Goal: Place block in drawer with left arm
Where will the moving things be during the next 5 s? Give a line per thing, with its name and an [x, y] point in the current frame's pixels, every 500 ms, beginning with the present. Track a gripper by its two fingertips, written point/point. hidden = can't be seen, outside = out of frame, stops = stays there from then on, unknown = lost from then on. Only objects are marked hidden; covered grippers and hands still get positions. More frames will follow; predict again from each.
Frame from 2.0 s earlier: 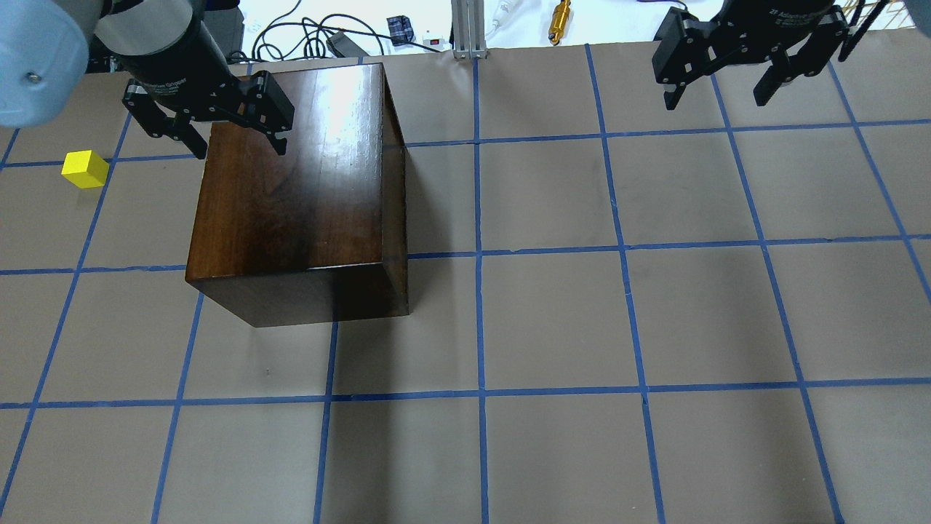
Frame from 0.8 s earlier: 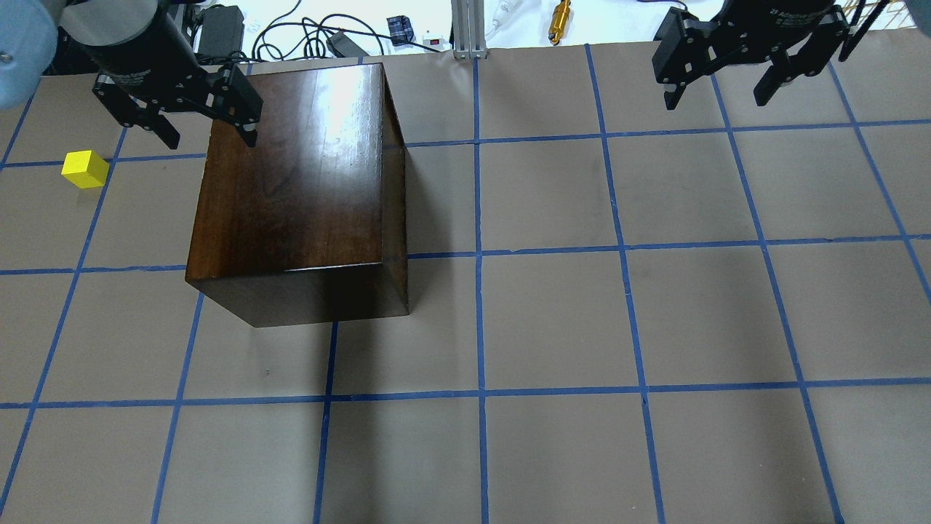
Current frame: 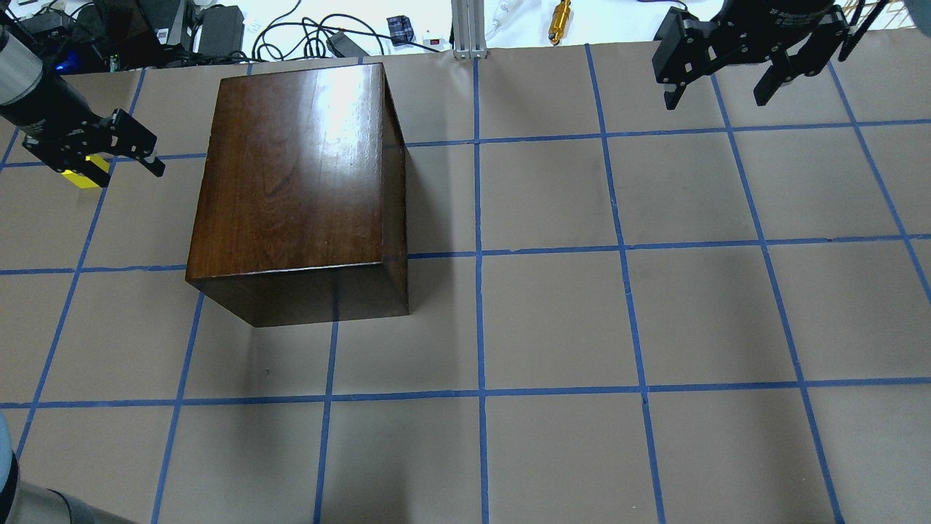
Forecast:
wooden drawer with metal handle: hidden hidden hidden hidden hidden hidden hidden [196, 199] [176, 202] [167, 204] [165, 204]
robot's left gripper: [113, 184]/[164, 173] [150, 196]/[193, 182] [165, 203]/[206, 189] [172, 209]/[212, 194] [180, 215]/[219, 200] [176, 213]/[215, 199] [155, 213]/[194, 199] [129, 218]/[167, 204] [104, 225]/[142, 210] [95, 227]/[133, 212] [90, 228]/[128, 212]

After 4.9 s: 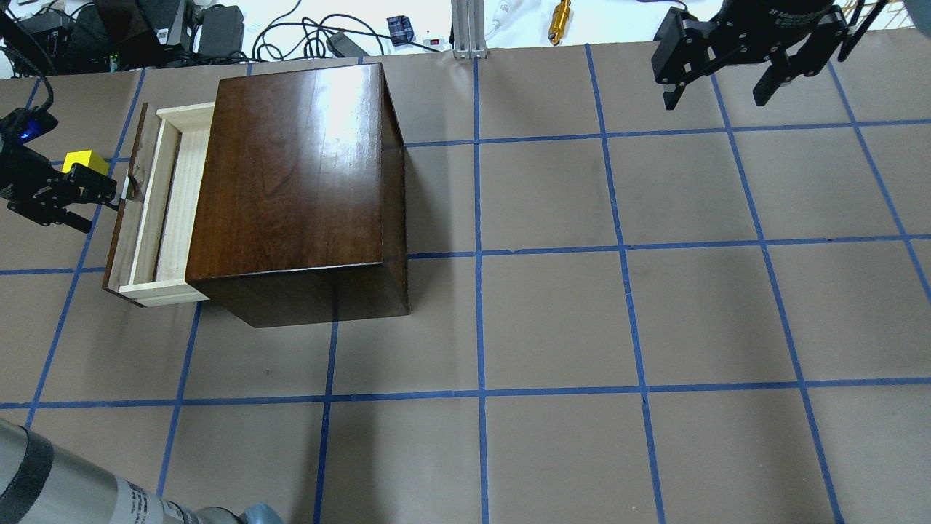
robot's left gripper: [91, 228]/[129, 212] [81, 224]/[120, 208] [59, 208]/[99, 192] [10, 187]/[52, 191] [5, 166]/[32, 192] [30, 159]/[36, 196] [54, 158]/[50, 198] [69, 155]/[65, 195] [73, 151]/[69, 191] [82, 145]/[80, 185] [85, 145]/[83, 184]

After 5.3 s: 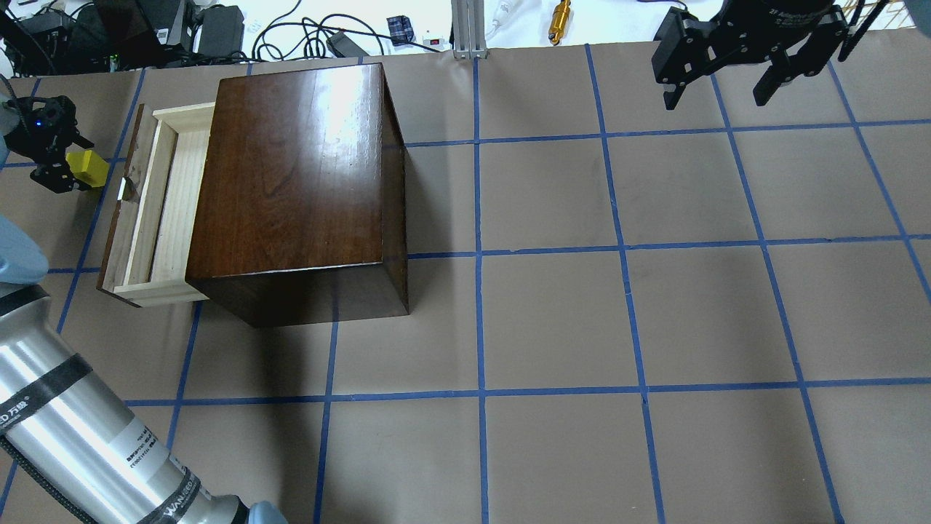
yellow block: [86, 169] [87, 168] [85, 164] [80, 161] [66, 146] [77, 135] [117, 145] [157, 168] [166, 184] [173, 199] [176, 205]
robot's left gripper: [89, 149]/[86, 187] [93, 153]/[91, 190] [94, 159]/[92, 182] [85, 154]/[84, 177] [64, 140]/[62, 163] [86, 128]/[82, 151] [132, 144]/[129, 168] [168, 164]/[164, 189] [176, 179]/[172, 205] [183, 189]/[179, 216] [179, 175]/[173, 217]

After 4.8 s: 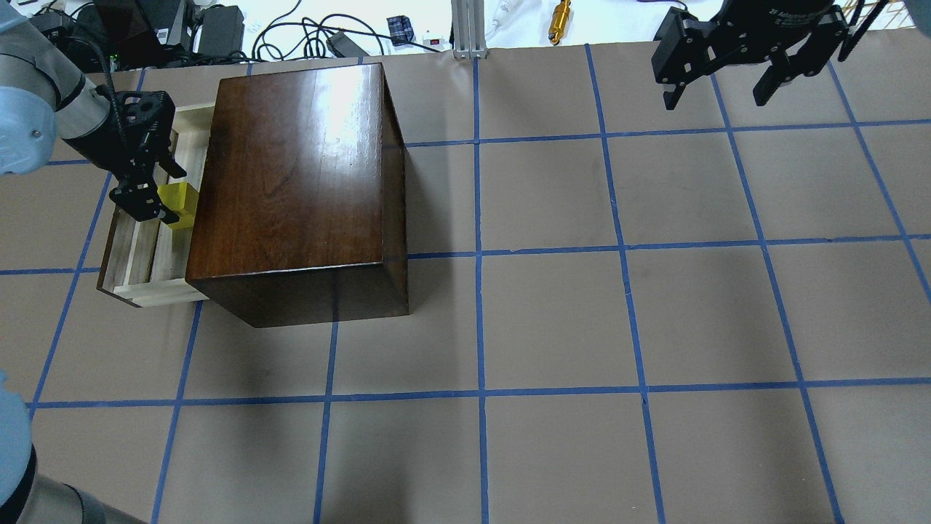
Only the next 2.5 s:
robot's left gripper: [182, 179]/[175, 220] [162, 164]/[164, 205] [126, 142]/[157, 170] [160, 137]/[217, 152] [192, 166]/[264, 167] [212, 169]/[287, 169]

